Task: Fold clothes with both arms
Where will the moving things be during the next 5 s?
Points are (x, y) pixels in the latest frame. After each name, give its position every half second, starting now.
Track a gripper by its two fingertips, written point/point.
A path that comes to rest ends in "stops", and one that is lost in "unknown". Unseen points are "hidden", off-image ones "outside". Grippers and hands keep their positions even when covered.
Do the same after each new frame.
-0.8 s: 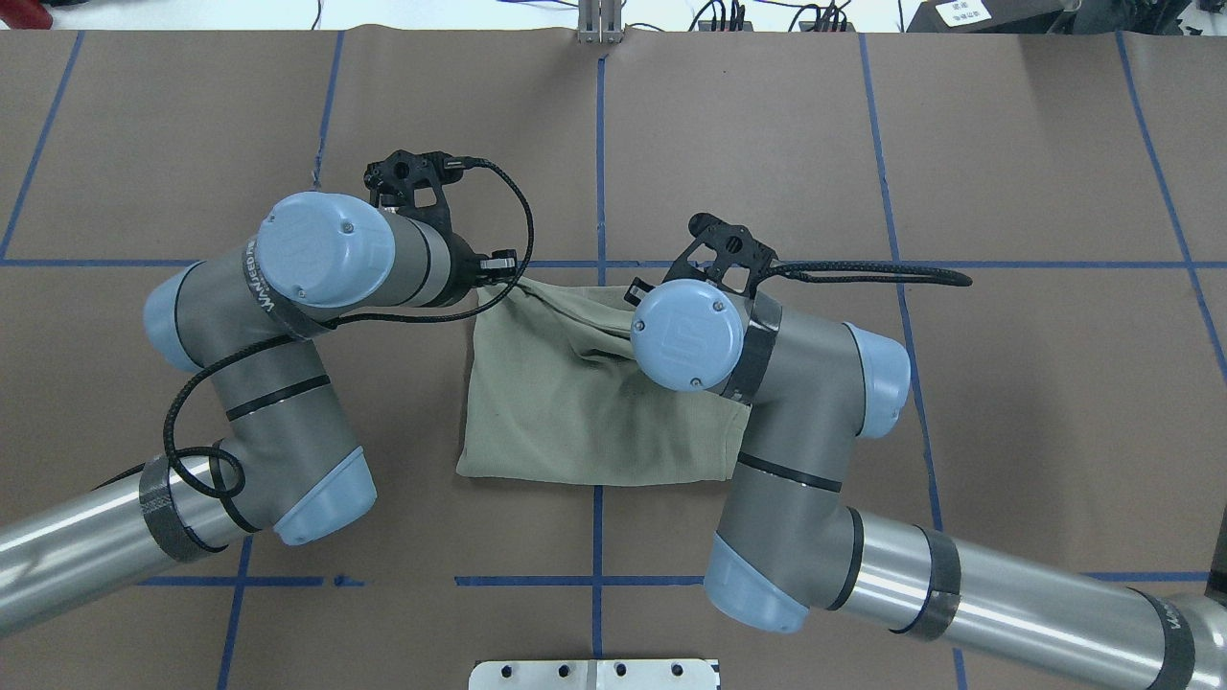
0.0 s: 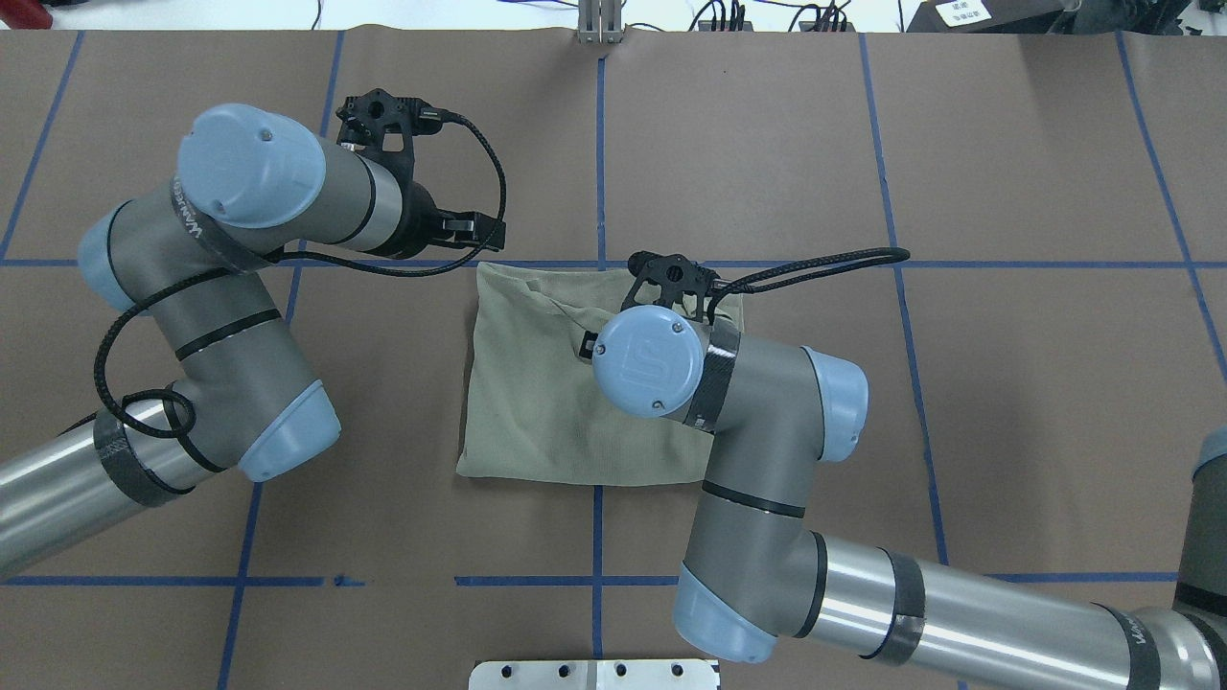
robot's left gripper: (424, 236)/(495, 242) (424, 237)/(495, 242) (425, 239)/(496, 244) (425, 241)/(496, 249) (341, 227)/(409, 255) (157, 198)/(227, 240) (3, 237)/(79, 267) outside outside outside outside
robot's right gripper: (614, 351)/(685, 371) (648, 328)/(715, 342) (729, 232)/(793, 246) (730, 202)/(799, 210) (844, 163)/(918, 160) (1059, 179)/(1135, 167) (1204, 263)/outside outside outside outside outside

